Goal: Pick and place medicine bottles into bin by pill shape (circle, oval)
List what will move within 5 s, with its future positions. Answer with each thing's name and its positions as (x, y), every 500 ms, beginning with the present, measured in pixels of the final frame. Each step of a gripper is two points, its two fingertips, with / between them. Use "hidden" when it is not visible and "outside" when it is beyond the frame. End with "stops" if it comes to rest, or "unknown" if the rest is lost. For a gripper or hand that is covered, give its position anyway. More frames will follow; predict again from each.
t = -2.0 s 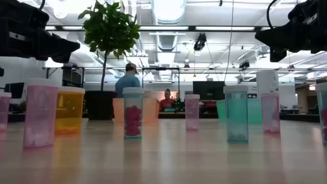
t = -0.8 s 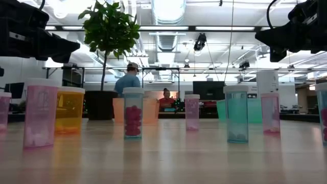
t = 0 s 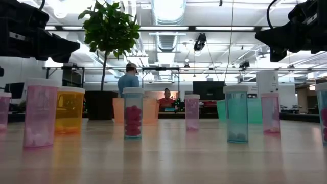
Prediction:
robot's left gripper: (76, 51)/(76, 51) (76, 51)/(76, 51) (76, 51)/(76, 51) (76, 51)/(76, 51) (79, 21)/(79, 21) outside outside outside stops
robot's right gripper: (255, 45)/(254, 46) (255, 45)/(254, 46) (255, 45)/(254, 46) (255, 45)/(254, 46) (254, 45)/(254, 47) (254, 44)/(253, 45) (253, 30)/(252, 31) (239, 16)/(239, 17) (214, 25)/(214, 26) (193, 30)/(193, 31) (187, 28)/(186, 29)

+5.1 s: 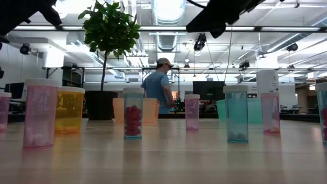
robot's right gripper: (187, 28)/(187, 29) (194, 44)/(193, 45) (194, 68)/(193, 69) (193, 66)/(190, 71) (193, 67)/(190, 71) (186, 81)/(185, 84) (188, 97)/(187, 98) (188, 104)/(188, 104) (188, 104)/(188, 105) (188, 104)/(188, 105) (186, 101)/(186, 102)

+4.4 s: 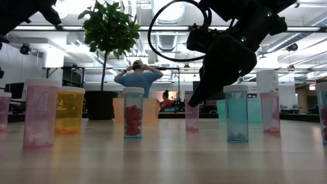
small pink pill bottle: (192, 112) (191, 110) (190, 107) (189, 105) (201, 84) (215, 78) (231, 95) hidden hidden hidden hidden
robot's right gripper: (188, 104)/(188, 105) (188, 103)/(187, 104) (184, 98)/(184, 99) (182, 91)/(182, 92) (188, 66)/(190, 67) (216, 68)/(219, 68) (227, 88)/(231, 87) (227, 96)/(231, 95) (225, 105)/(230, 104) stops

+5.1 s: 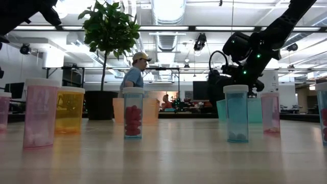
robot's left gripper: outside outside outside outside outside outside outside (56, 48)/(56, 48) (77, 54)/(84, 50) (70, 71)/(94, 65) (73, 80)/(99, 72)
robot's right gripper: (224, 105)/(230, 103) (219, 76)/(226, 78) (227, 39)/(227, 43) (241, 23)/(237, 28) outside/(250, 1) outside outside outside outside stops

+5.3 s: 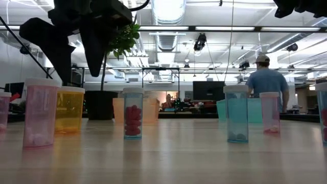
orange pill bottle: (68, 110) (68, 110) (68, 110) (68, 110) (68, 110) (74, 99) (124, 46) hidden hidden hidden (165, 42)
robot's left gripper: (68, 82)/(94, 76) (60, 92)/(86, 86) (57, 98)/(83, 92) (59, 101)/(83, 96) (62, 101)/(81, 97) (67, 96)/(84, 92) (119, 44)/(131, 30) outside outside outside (157, 39)/(166, 29)
robot's right gripper: outside outside outside/(257, 0) outside/(257, 1) outside/(257, 1) outside/(257, 1) outside/(256, 2) outside/(256, 4) stops

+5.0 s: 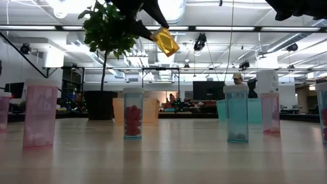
orange pill bottle: (165, 42) (140, 73) (138, 87) (137, 93) (136, 98) (135, 103) hidden hidden hidden hidden hidden
robot's left gripper: (157, 39)/(166, 29) (135, 67)/(144, 62) (134, 80)/(144, 78) (133, 94)/(143, 93) (132, 97)/(143, 94) (133, 102)/(143, 100) (134, 101)/(147, 98) (134, 90)/(148, 86) (143, 50)/(150, 40) outside outside
robot's right gripper: (261, 0)/(255, 5) (261, 0)/(255, 5) (261, 1)/(255, 5) (260, 4)/(254, 9) (260, 5)/(254, 9) (260, 5)/(254, 9) (260, 5)/(254, 9) (259, 5)/(254, 9) (257, 7)/(251, 15) outside/(243, 13) outside

